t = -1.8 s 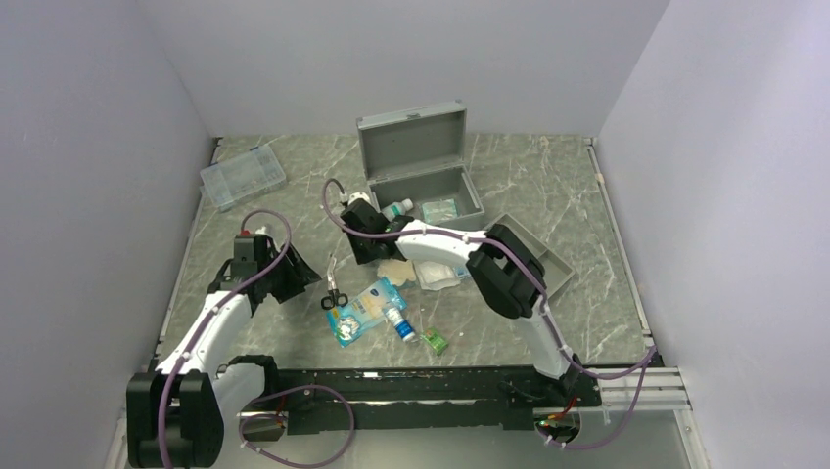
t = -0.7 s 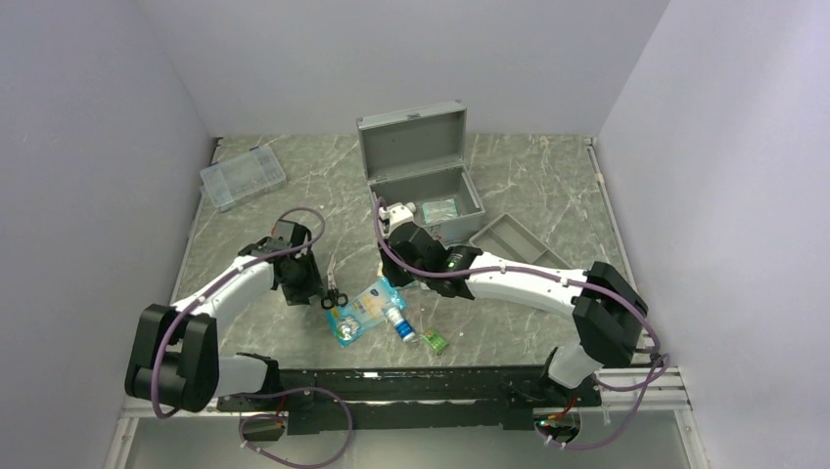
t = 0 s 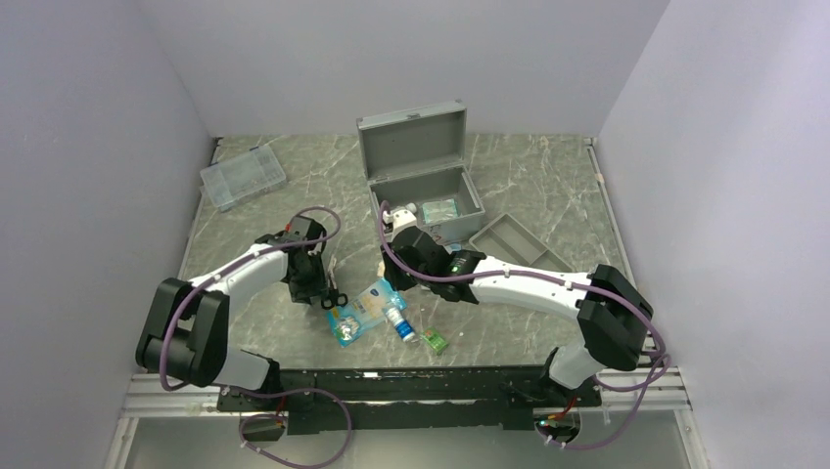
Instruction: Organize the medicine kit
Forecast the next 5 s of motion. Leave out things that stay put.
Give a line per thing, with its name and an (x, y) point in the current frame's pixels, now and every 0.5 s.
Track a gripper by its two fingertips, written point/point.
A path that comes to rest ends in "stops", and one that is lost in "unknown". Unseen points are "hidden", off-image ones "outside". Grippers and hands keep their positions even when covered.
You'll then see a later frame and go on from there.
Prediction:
black-handled scissors: (333, 286) (334, 286) (335, 286) (336, 286) (336, 286) (334, 285) (332, 279) (330, 273) (338, 273) (346, 278) (349, 282)
robot's left gripper: (310, 301)/(322, 298) (316, 299)/(327, 297) (317, 301)/(327, 299) (317, 303)/(329, 301) (319, 304)/(330, 303) (322, 304)/(325, 304) (323, 302)/(323, 302) (316, 289)/(316, 289) (325, 289)/(325, 289) (334, 297)/(334, 297) (339, 301)/(339, 301)
robot's right gripper: (385, 275)/(392, 272) (386, 276)/(392, 272) (387, 278)/(394, 275) (386, 280)/(393, 276) (386, 280)/(392, 277) (386, 280)/(392, 277) (386, 282)/(392, 279) (382, 284)/(392, 279) (365, 282)/(381, 274) (344, 285)/(362, 278) (341, 289)/(356, 285)

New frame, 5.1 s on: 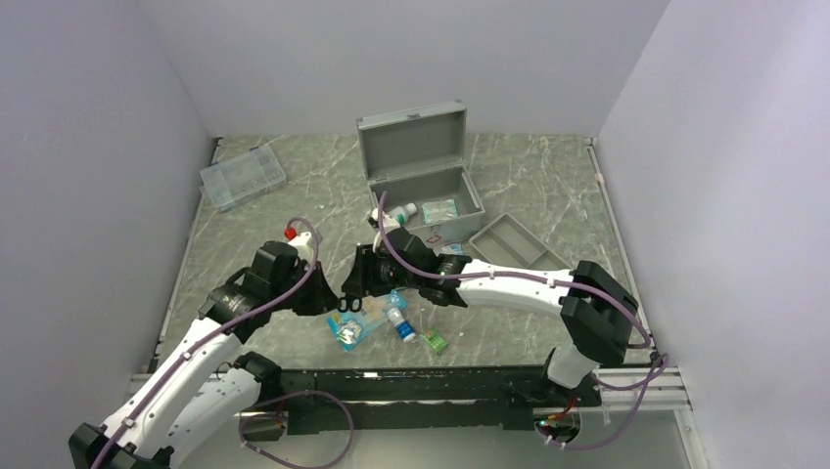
black-handled scissors: (350, 282) (350, 284) (348, 286) (366, 266) (394, 229) (419, 197) (419, 204) stops
robot's left gripper: (339, 303)/(339, 303) (339, 307)/(339, 307) (327, 302)/(342, 302) (298, 277)/(333, 282) (292, 279)/(328, 287) stops
robot's right gripper: (342, 288)/(353, 286) (344, 286)/(344, 286) (341, 289)/(341, 289) (360, 268)/(360, 267) (394, 218)/(394, 218) (414, 194)/(414, 194) (417, 197)/(417, 198) (408, 198)/(408, 198) (403, 187)/(409, 196) (407, 182)/(418, 197) (418, 178)/(434, 189)

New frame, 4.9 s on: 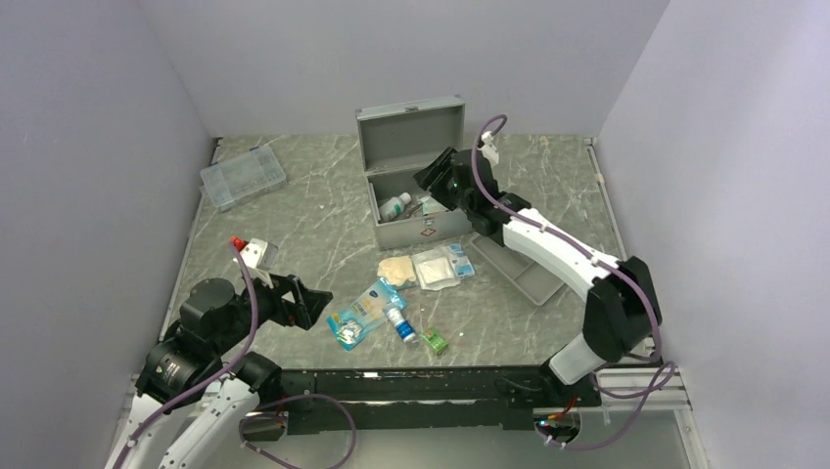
robot's right gripper: (417, 176)/(432, 187) (421, 214)/(443, 216) (390, 265)/(414, 257) (388, 269)/(409, 263) (392, 268)/(404, 265) (393, 272)/(404, 269) (397, 270)/(398, 270) (402, 263)/(402, 263) (395, 262)/(414, 258) (392, 268)/(412, 264) (394, 271)/(409, 268)

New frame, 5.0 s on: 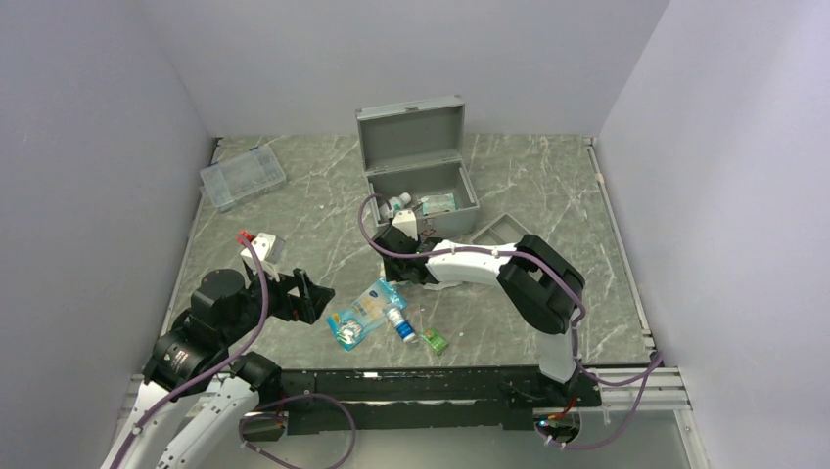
beige packet: (398, 272) (397, 272) (396, 269) (398, 263) (408, 244) (408, 206) (404, 188) (406, 194) (408, 200) (412, 203) (415, 202)
robot's left gripper: (299, 280)/(332, 290) (299, 280)/(332, 290) (299, 280)/(332, 290) (299, 280)/(332, 290) (299, 280)/(332, 290) (299, 280)/(332, 290) (299, 279)/(332, 290) (299, 280)/(332, 290) (299, 280)/(332, 290) (300, 281)/(334, 291) (313, 293)/(344, 298)
robot's right gripper: (394, 271)/(409, 268) (400, 269)/(401, 269) (404, 259)/(404, 259) (411, 256)/(411, 256) (422, 237)/(422, 237) (425, 197)/(425, 197) (414, 185)/(414, 185) (405, 198)/(405, 198) (402, 203)/(408, 202) (403, 179)/(418, 179) (418, 198)/(436, 197)

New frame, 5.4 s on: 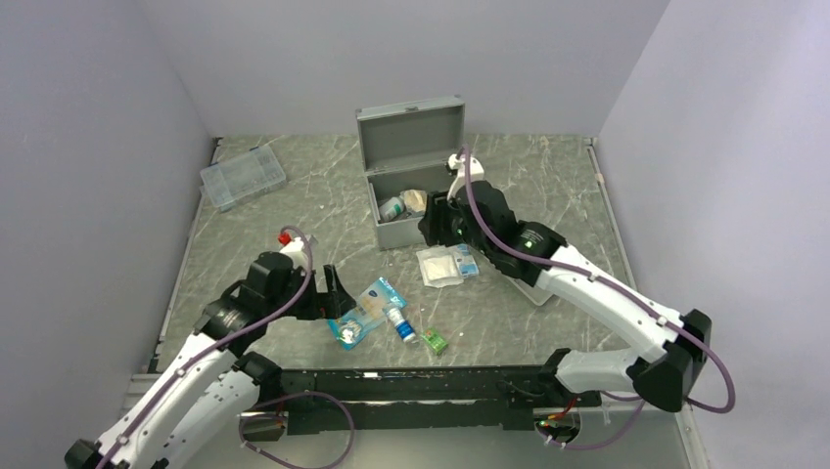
blue cotton swab pouch: (366, 315) (366, 315) (366, 315) (366, 315) (370, 309) (369, 307) (366, 301) (372, 295) (381, 290) (389, 285) (397, 279)
robot's left gripper: (322, 302)/(354, 303) (328, 305)/(361, 305) (337, 298)/(359, 301) (348, 303)/(362, 305) (361, 302)/(363, 303) (361, 300)/(361, 300) (357, 296)/(357, 296) (358, 292)/(358, 292) (371, 285)/(371, 285) (378, 285)/(378, 285) (380, 288)/(380, 288)
robot's right gripper: (421, 224)/(440, 219) (419, 272)/(437, 266) (425, 279)/(441, 273) (428, 282)/(444, 276) (428, 283)/(444, 277) (429, 282)/(445, 276) (427, 283)/(445, 277) (413, 288)/(431, 285) (397, 291)/(414, 289) (394, 287)/(405, 287) (395, 282)/(395, 282)

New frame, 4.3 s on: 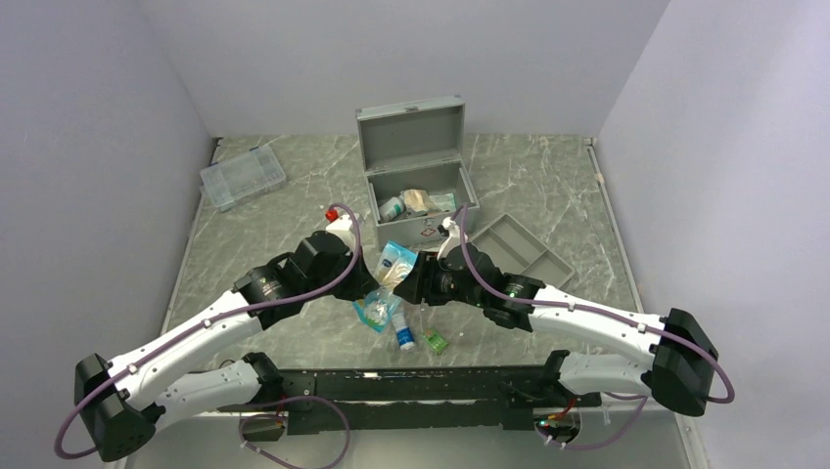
blue cotton swab pouch: (386, 286) (394, 281) (402, 276) (431, 261) (456, 244) (445, 229) (435, 215) (424, 202) stops
robot's left gripper: (376, 284)/(376, 284) (379, 287)/(379, 287) (366, 284)/(384, 288) (325, 270)/(360, 280) (311, 279)/(346, 294) (307, 285)/(341, 302) stops
robot's right gripper: (395, 289)/(409, 289) (395, 283)/(398, 283) (402, 276)/(402, 276) (423, 236)/(424, 235) (444, 190)/(445, 190) (435, 167)/(435, 167) (431, 184)/(431, 184) (428, 190)/(429, 190) (425, 191)/(426, 184) (425, 194)/(428, 182) (423, 198)/(447, 162)

